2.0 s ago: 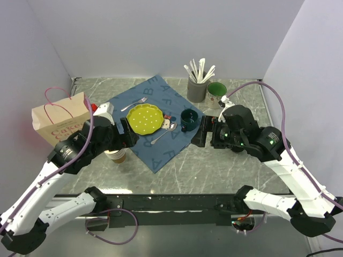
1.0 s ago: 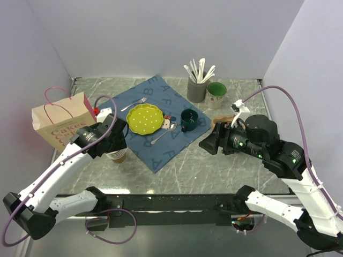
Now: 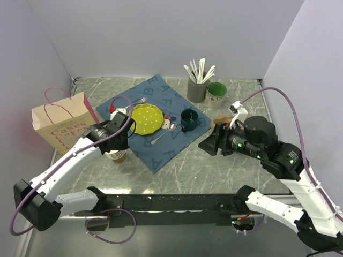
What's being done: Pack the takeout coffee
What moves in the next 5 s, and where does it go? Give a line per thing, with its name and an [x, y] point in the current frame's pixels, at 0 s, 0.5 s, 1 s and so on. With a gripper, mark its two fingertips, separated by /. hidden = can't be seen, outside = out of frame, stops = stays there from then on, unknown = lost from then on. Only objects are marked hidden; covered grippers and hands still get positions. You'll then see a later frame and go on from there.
brown paper cup: [115, 150] [114, 150] [113, 150] [111, 149] [109, 140] [130, 138] [162, 157] [174, 169] stops
robot's left gripper: [120, 145]/[123, 145] [120, 146]/[121, 146] [119, 145]/[119, 145] [116, 143]/[116, 143] [116, 134]/[116, 134] [128, 122]/[128, 122] [177, 156]/[177, 156] [183, 167]/[186, 169] [176, 158]/[194, 164] [159, 150]/[176, 152] [151, 149]/[167, 150]
robot's right gripper: [198, 144]/[210, 142] [196, 143]/[208, 142] [196, 143]/[207, 142] [194, 143]/[206, 141] [193, 141]/[205, 140] [198, 138]/[210, 137] [217, 136]/[230, 137] [223, 138]/[236, 140] [225, 137]/[237, 140] [223, 130]/[239, 132] [231, 131]/[241, 133]

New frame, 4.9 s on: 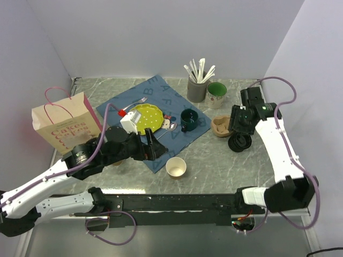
black cup lid: [240, 141] [240, 141] [240, 141] [240, 141] [241, 140] [234, 136] [195, 130] [190, 136] [188, 137] [187, 138] [183, 139]
robot's left gripper: [152, 148]/[167, 149] [148, 153]/[164, 154] [142, 149]/[159, 151] [140, 147]/[157, 148] [140, 147]/[157, 148] [141, 142]/[158, 145] [155, 139]/[167, 140] [175, 136]/[179, 135] [183, 137]/[186, 135] [187, 136]/[188, 135] [182, 138]/[182, 138]
robot's right gripper: [230, 131]/[241, 133] [234, 132]/[242, 134] [232, 135]/[239, 137] [233, 137]/[238, 138] [235, 138]/[236, 138] [230, 128]/[231, 128] [195, 134]/[195, 133] [191, 141]/[191, 140] [190, 140]/[190, 139] [190, 142]/[190, 141] [191, 145]/[193, 136]

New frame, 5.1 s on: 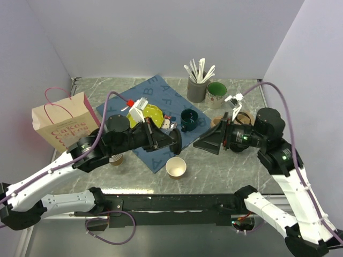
black cup lid: [176, 141] [180, 162] [179, 168] [177, 168] stops
robot's left gripper: [175, 141]/[175, 141] [186, 162]/[186, 162] [186, 167]/[186, 167] [184, 168]/[184, 168] [182, 167]/[182, 167] [184, 166]/[184, 166] [183, 167]/[183, 167] [182, 167]/[183, 167] [185, 165]/[185, 166] [183, 166]/[184, 167] [180, 167]/[185, 168]
robot's right gripper: [194, 143]/[199, 136] [207, 146]/[223, 146] [223, 152]/[240, 151] [223, 150]/[240, 150] [221, 148]/[238, 147] stops

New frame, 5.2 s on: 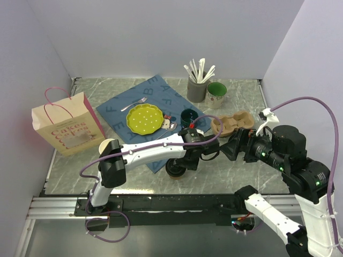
robot's left gripper: [178, 166]/[187, 168] [171, 152]/[184, 152] [158, 159]/[171, 157] [162, 162]/[173, 161] [163, 164]/[173, 163] [164, 164]/[174, 164] stops
robot's right gripper: [220, 146]/[238, 146] [217, 144]/[234, 144] [192, 152]/[205, 153] [187, 163]/[196, 164] [184, 164]/[190, 166] [185, 163]/[188, 164] [188, 161]/[191, 161] [187, 162]/[189, 162] [187, 162]/[188, 162] [188, 163]/[191, 164] [187, 167]/[190, 167]

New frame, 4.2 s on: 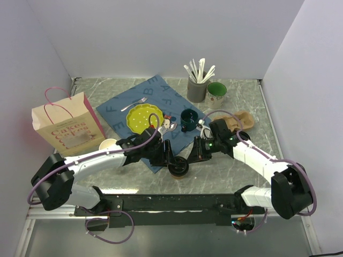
robot's right gripper: [187, 162]/[188, 162] [187, 165]/[191, 166] [188, 169]/[190, 170] [188, 170]/[189, 170] [188, 158]/[192, 158] [186, 159]/[189, 159] [185, 160]/[187, 160] [184, 160]/[185, 160] [186, 148]/[191, 148] [189, 158]/[194, 158] [186, 163]/[190, 163]

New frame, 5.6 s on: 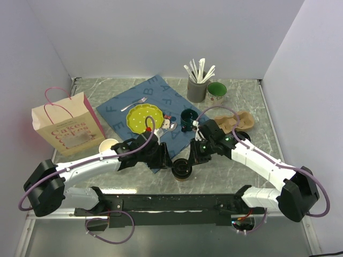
brown paper cup: [182, 170] [182, 169] [182, 169] [182, 169] [187, 168] [210, 163] [234, 164] stops
black cup lid: [182, 168] [182, 168] [182, 167] [182, 167] [187, 166] [210, 161] [235, 162] [238, 162] stops
robot's left gripper: [166, 167]/[173, 166] [167, 167]/[174, 166] [162, 163]/[173, 163] [155, 159]/[168, 158] [151, 157]/[166, 157] [151, 155]/[166, 155] [154, 150]/[169, 151] [149, 145]/[165, 146] [132, 122]/[152, 119] [85, 100]/[104, 94] [74, 104]/[87, 99]
robot's right gripper: [188, 165]/[189, 165] [188, 164]/[189, 164] [190, 162]/[192, 162] [188, 164]/[193, 164] [191, 165]/[191, 165] [226, 158]/[226, 158] [244, 164]/[244, 164] [242, 159]/[249, 164] [236, 138]/[243, 142] [221, 138]/[229, 140] [218, 139]/[225, 140]

